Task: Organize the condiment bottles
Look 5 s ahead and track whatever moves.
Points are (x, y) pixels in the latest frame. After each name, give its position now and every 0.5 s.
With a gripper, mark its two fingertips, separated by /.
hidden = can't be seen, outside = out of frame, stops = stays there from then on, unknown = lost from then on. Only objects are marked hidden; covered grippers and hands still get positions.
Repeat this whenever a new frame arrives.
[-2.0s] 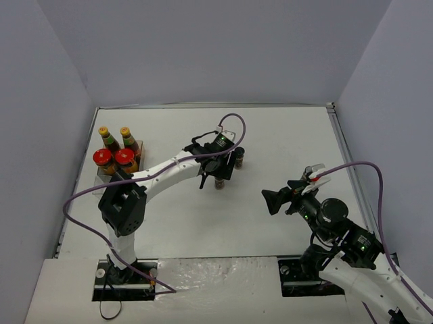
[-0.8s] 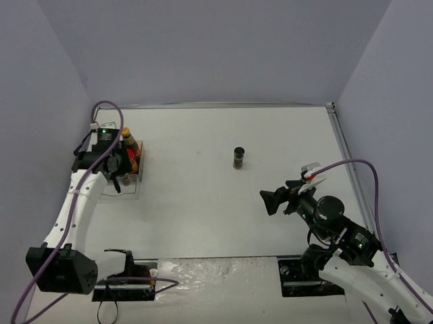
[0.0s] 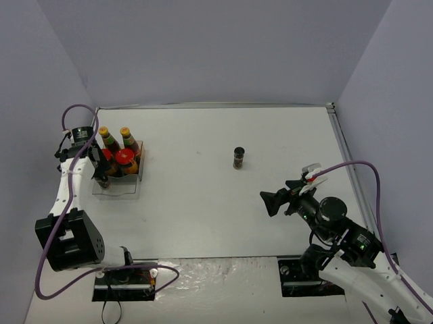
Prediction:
black-capped pepper shaker: (239, 158) (239, 158) (239, 158) (236, 158) (230, 160) (203, 181) (187, 194) (187, 194) (187, 194) (187, 194) (155, 176)
robot's left gripper: (96, 175)/(104, 171) (97, 182)/(109, 176) (87, 178)/(110, 165) (123, 168)/(148, 165) (136, 177)/(160, 179) (139, 177)/(162, 180) (142, 178)/(165, 181) (151, 180)/(173, 183) (175, 188)/(197, 195) (184, 189)/(191, 191) (156, 173)/(164, 173)
robot's right gripper: (262, 192)/(284, 182) (259, 192)/(282, 182) (241, 178)/(265, 170) (228, 157)/(249, 151) (229, 156)/(236, 153) (191, 189)/(196, 183) (181, 202)/(191, 186) (202, 194)/(219, 174) (246, 189)/(269, 178) (248, 189)/(272, 180) (250, 191)/(273, 181)

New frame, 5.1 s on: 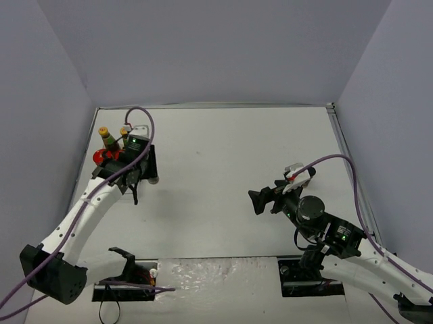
black-capped pepper shaker: (150, 173) (114, 177) (112, 182) (115, 186) hidden hidden hidden hidden hidden hidden hidden
black-capped brown spice shaker: (307, 176) (307, 176) (307, 176) (307, 176) hidden hidden (307, 176) (307, 176) (269, 172) (191, 186) (191, 187)
robot's left gripper: (145, 170)/(154, 170) (110, 172)/(118, 169) (108, 178)/(116, 176) (111, 181)/(119, 178) (100, 183)/(123, 174) (121, 174)/(146, 170) (138, 178)/(161, 180) stops
robot's right gripper: (250, 191)/(273, 182) (250, 192)/(274, 182) (252, 192)/(275, 182) (253, 192)/(276, 183) (268, 180)/(294, 180) (299, 166)/(326, 177) (310, 164)/(332, 176) (303, 169)/(317, 176) (267, 169)/(275, 170) (190, 185)/(196, 180) (183, 190)/(193, 179)

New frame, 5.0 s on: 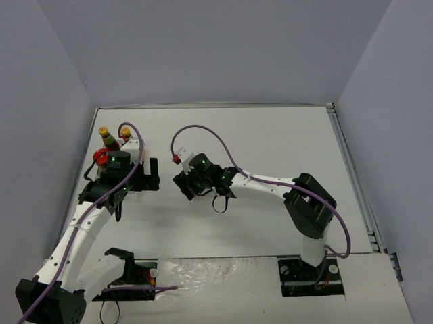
black-capped brown spice shaker: (191, 187) (191, 187) (191, 187) (190, 187) (181, 185) (135, 173) (123, 176) (128, 183) stops
robot's left gripper: (135, 178)/(159, 179) (155, 175)/(177, 179) (181, 174)/(203, 179) (189, 180)/(196, 181) (183, 180)/(190, 181) (133, 168)/(141, 167) (121, 171)/(129, 170) (126, 179)/(134, 177) (122, 182)/(139, 177) (108, 176)/(134, 169) (91, 191)/(121, 186)
robot's right gripper: (183, 191)/(193, 179) (203, 190)/(223, 173) (245, 185)/(270, 176) (247, 187)/(272, 179) (248, 189)/(273, 180) (248, 189)/(272, 180) (249, 189)/(273, 180) (248, 190)/(273, 181) (249, 190)/(273, 182) (257, 183)/(283, 176) (286, 172)/(315, 169)

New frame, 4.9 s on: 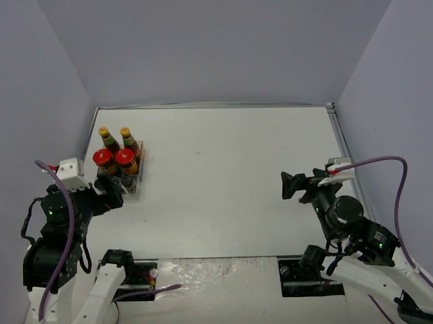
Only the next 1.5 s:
robot's left gripper: (92, 189)/(121, 184) (85, 206)/(114, 200) (84, 216)/(113, 210) (85, 217)/(115, 211)
robot's right gripper: (283, 172)/(311, 169) (299, 175)/(328, 173) stops

